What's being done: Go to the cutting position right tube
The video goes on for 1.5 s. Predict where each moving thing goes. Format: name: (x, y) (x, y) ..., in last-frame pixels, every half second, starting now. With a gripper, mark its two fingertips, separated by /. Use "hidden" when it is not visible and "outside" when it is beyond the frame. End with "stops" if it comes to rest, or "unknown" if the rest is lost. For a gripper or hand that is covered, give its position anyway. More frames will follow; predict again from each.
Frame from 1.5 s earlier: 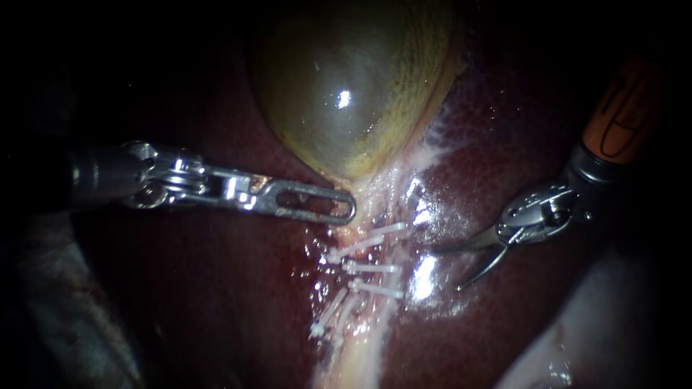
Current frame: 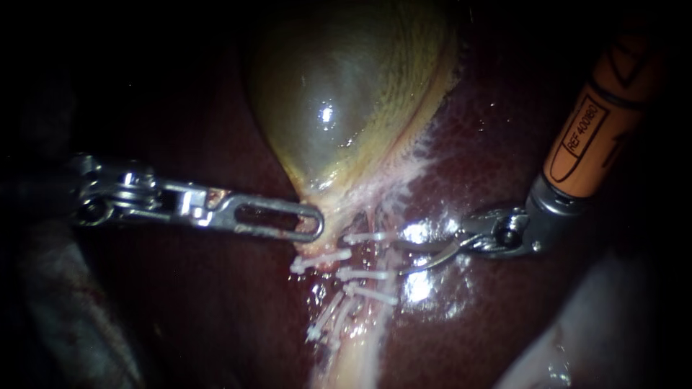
right gripper: (389, 242)/(399, 273) (378, 245)/(387, 277) (361, 250)/(370, 282) (349, 247)/(356, 280)

